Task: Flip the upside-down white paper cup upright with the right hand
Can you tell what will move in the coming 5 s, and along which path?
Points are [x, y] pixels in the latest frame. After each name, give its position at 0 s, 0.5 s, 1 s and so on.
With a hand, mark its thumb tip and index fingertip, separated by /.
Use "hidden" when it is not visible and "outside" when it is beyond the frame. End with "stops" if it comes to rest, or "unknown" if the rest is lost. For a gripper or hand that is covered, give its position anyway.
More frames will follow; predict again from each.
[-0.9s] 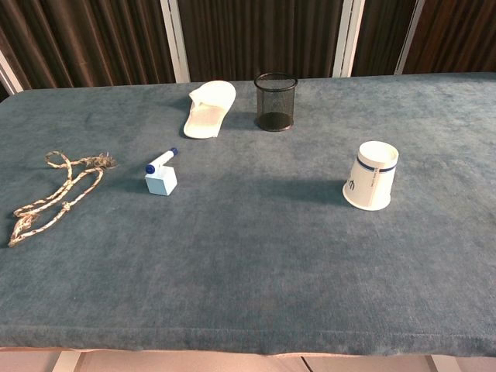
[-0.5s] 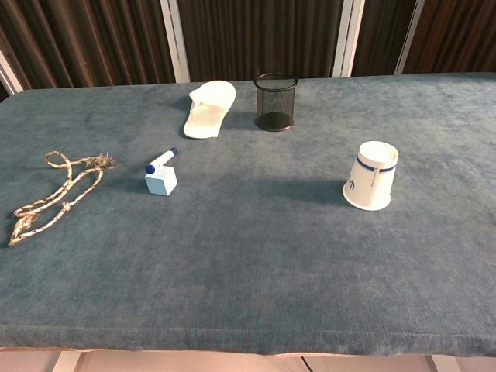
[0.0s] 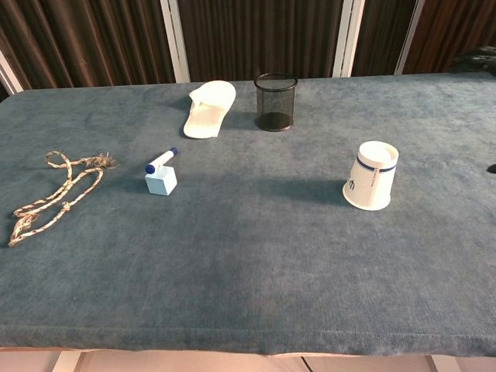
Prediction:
white paper cup: [371, 177] [371, 177] [371, 177] [371, 173] [370, 165] [368, 167] [376, 183] [404, 183] [411, 188] [415, 190] [411, 188]
right robot hand: [488, 169]/[445, 70] [393, 170]/[362, 105] [383, 179]/[359, 129] [382, 179]/[359, 140] [381, 172]/[362, 134] [383, 174]/[367, 133] [396, 192]/[374, 149] [433, 192]/[395, 134] [434, 206]/[387, 136] [427, 220]/[388, 171] [412, 216]/[385, 173]

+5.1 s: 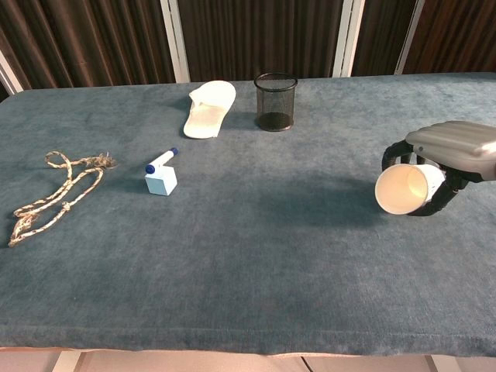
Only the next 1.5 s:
white paper cup: [410, 188] [389, 167] [391, 178] [378, 175]
right robot hand: [408, 214]/[384, 171] [385, 189]/[373, 146] [395, 205]/[370, 159] [402, 197]/[376, 133]

